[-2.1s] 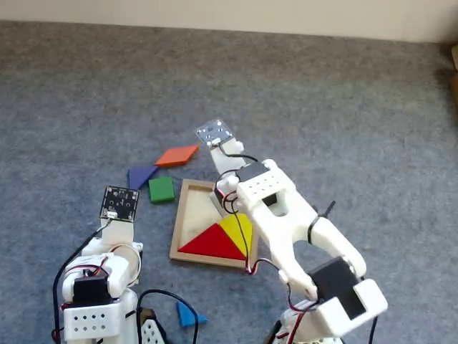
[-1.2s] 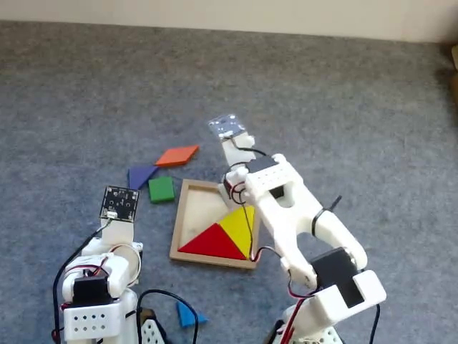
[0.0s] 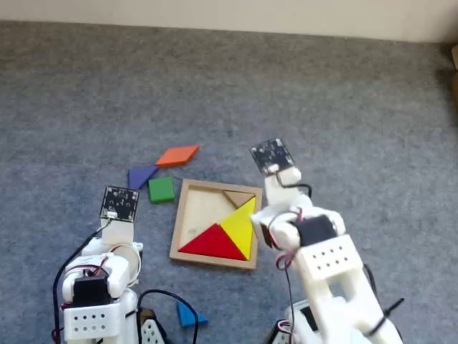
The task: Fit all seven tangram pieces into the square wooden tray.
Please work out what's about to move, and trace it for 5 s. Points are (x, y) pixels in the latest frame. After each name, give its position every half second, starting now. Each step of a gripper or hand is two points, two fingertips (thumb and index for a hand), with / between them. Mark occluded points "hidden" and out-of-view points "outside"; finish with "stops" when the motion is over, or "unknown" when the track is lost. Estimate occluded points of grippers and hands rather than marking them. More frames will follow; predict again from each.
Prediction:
left gripper: (114, 248)/(123, 249) (114, 248)/(123, 249) (114, 248)/(123, 249) (114, 248)/(123, 249) (114, 248)/(123, 249) (114, 248)/(123, 249) (114, 248)/(123, 249) (121, 249)/(130, 250) (134, 251)/(142, 253) (123, 242)/(132, 245) (110, 226)/(121, 229)
right gripper: (262, 231)/(270, 228) (262, 232)/(271, 228) (249, 239)/(257, 234) (239, 242)/(247, 237) (241, 239)/(250, 235) (246, 236)/(255, 232) (253, 234)/(265, 231) (259, 234)/(272, 230) (263, 230)/(274, 227) (265, 227)/(275, 225) (265, 226)/(275, 224)

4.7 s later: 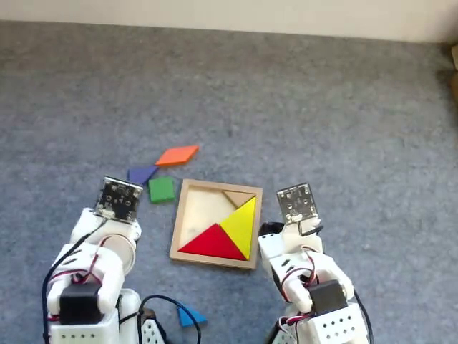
green square piece: (162, 189) (162, 189) (162, 189) (162, 189) (156, 191) (150, 201) (146, 202) (145, 201) stops
left gripper: (112, 236)/(121, 238) (109, 219)/(120, 223) (120, 187)/(162, 186) (140, 187)/(175, 189) (143, 183)/(168, 184) (140, 192)/(164, 193) (132, 208)/(167, 204) (131, 212)/(168, 208) (127, 197)/(165, 204) (131, 194)/(164, 202) (134, 193)/(162, 201)
right gripper: (265, 226)/(275, 224) (265, 226)/(275, 224) (268, 214)/(277, 213) (268, 214)/(277, 213) (268, 214)/(277, 213) (268, 214)/(277, 213) (268, 214)/(277, 213) (268, 214)/(277, 213) (268, 214)/(277, 213) (268, 214)/(277, 213) (280, 211)/(288, 211)

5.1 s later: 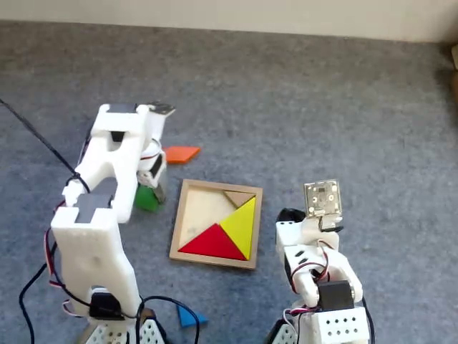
green square piece: (147, 198) (187, 204) (208, 207) (214, 210) (216, 207) stops
left gripper: (134, 193)/(162, 201) (177, 196)/(202, 212) (198, 193)/(223, 211) (202, 193)/(222, 206) (204, 204)/(211, 210) (204, 209)/(212, 215) (203, 210)/(211, 216) (191, 254)/(199, 262) (183, 289)/(188, 299) (184, 300)/(189, 312) (193, 295)/(198, 311)
right gripper: (283, 211)/(291, 210) (286, 210)/(295, 209) (293, 206)/(301, 205) (294, 201)/(303, 201) (294, 201)/(303, 201) (294, 201)/(303, 201) (294, 201)/(303, 201) (294, 201)/(303, 201) (294, 201)/(303, 201) (300, 200)/(308, 201) (301, 200)/(310, 201)

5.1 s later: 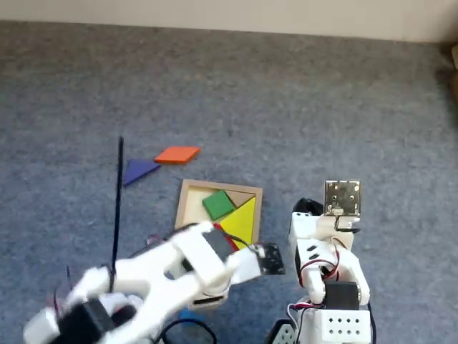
small blue triangle: (189, 316) (185, 317) (181, 317) (177, 318) (176, 319) (175, 320) (174, 317) (174, 314) (174, 313) (171, 315) (165, 315)
left gripper: (195, 293)/(200, 310) (189, 294)/(193, 314) (182, 296)/(186, 318) (176, 297)/(178, 322) (177, 301)/(179, 321) (179, 305)/(181, 320) (178, 290)/(182, 301) (176, 269)/(182, 279) (177, 268)/(183, 280) (180, 294)/(182, 311) (186, 291)/(188, 303)

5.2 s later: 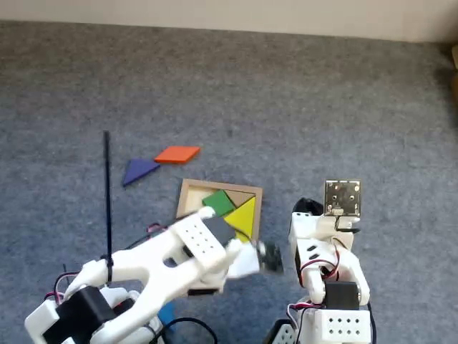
small blue triangle: (165, 315) (165, 315) (165, 315) (165, 315) (165, 315) (165, 314) (164, 304) (160, 261) (155, 217) (124, 208) (116, 208)
left gripper: (190, 286)/(192, 296) (177, 237)/(182, 245) (122, 219)/(131, 223) (67, 225)/(77, 224) (41, 234)/(50, 231) (27, 242)/(35, 237) (34, 244)/(43, 240) (35, 245)/(44, 240) (37, 245)/(46, 241) (38, 245)/(47, 240) (56, 235)/(66, 234)
right gripper: (301, 200)/(310, 201) (297, 200)/(305, 201) (287, 217)/(296, 217) (284, 232)/(292, 232) stops
human hand: outside outside outside outside outside outside (141, 335)/(144, 303) (140, 317)/(146, 272) (140, 299)/(148, 242) outside outside

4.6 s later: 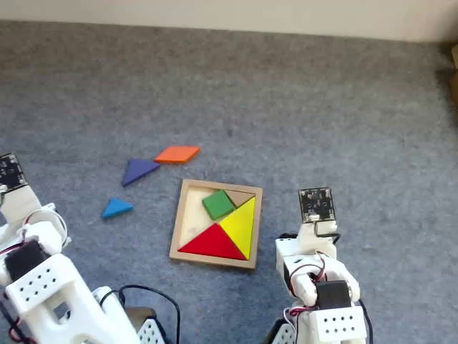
small blue triangle: (116, 208) (116, 208) (116, 208) (116, 208) (116, 208) (113, 212) (104, 209) (102, 208) (102, 209) (108, 207) (114, 206)
left gripper: (39, 244)/(47, 240) (61, 232)/(71, 232) (81, 218)/(95, 227) (101, 204)/(120, 222) (108, 201)/(129, 220) (111, 204)/(125, 215) (104, 196)/(114, 204) (96, 197)/(110, 210) (89, 201)/(109, 221) (95, 200)/(111, 216) (101, 199)/(114, 211)

